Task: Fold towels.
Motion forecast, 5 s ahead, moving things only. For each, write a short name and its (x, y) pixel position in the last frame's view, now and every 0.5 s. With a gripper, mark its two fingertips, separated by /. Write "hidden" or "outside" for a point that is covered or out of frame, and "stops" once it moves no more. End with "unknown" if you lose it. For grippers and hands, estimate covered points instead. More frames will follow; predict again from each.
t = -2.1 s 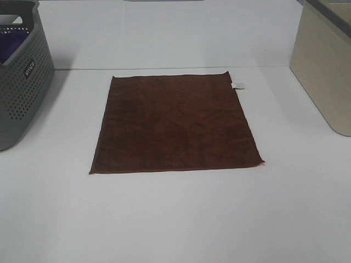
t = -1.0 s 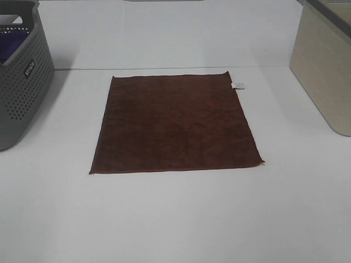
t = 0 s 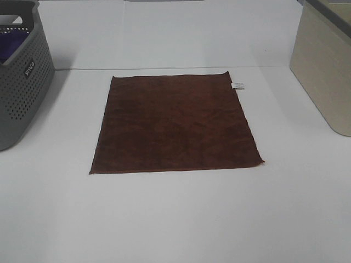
brown towel: (175, 124) (175, 124) (175, 124) (175, 124) (175, 124) (175, 124) (175, 124) (175, 124) (176, 123) (175, 125) (172, 132)
left gripper: outside outside outside outside outside outside outside (97, 135)/(71, 158) (119, 141)/(105, 155) (120, 154)/(115, 158) (105, 167)/(101, 172)
right gripper: outside outside outside outside outside (305, 126)/(343, 155) (277, 124)/(308, 147) (257, 126)/(281, 145) (242, 134)/(256, 145) (237, 144)/(241, 149) (243, 155)/(246, 159)

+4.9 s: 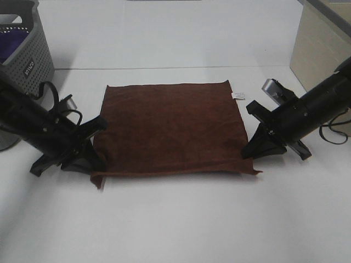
brown towel: (172, 130) (171, 143) (170, 131) (170, 122) (169, 121) (169, 121) (163, 120) (155, 119) (146, 118) (152, 114) (163, 111)
left gripper: (106, 166)/(103, 170) (97, 177)/(93, 181) (103, 128)/(99, 131) (113, 108)/(109, 112) (122, 105)/(112, 111) (126, 99)/(100, 111) (118, 97)/(93, 109) (106, 100)/(91, 108) (94, 103)/(88, 107) (123, 86)/(119, 88) (164, 70)/(161, 72)
right gripper: (242, 153)/(245, 157) (249, 168)/(252, 172) (243, 115)/(246, 119) (233, 97)/(235, 100) (226, 95)/(235, 102) (223, 89)/(245, 104) (224, 88)/(252, 105) (228, 92)/(256, 108) (231, 95)/(261, 111) stops

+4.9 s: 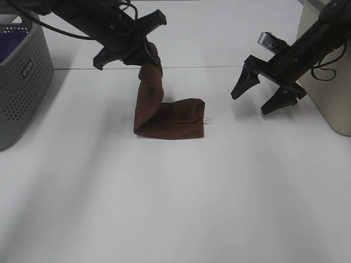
brown towel: (162, 110) (167, 114) (170, 114) (171, 115) stops
left gripper: (161, 65)/(157, 67) (187, 83)/(176, 92) (184, 66)/(159, 85) (144, 58)/(119, 74) (141, 62)/(116, 78) (142, 62)/(117, 78) outside outside outside outside outside
right gripper: (232, 96)/(262, 112) (231, 95)/(260, 111) (208, 82)/(234, 102) (169, 67)/(189, 93) (177, 78)/(195, 104) (189, 60)/(208, 85) (228, 36)/(247, 60) (267, 11)/(285, 35) outside outside outside

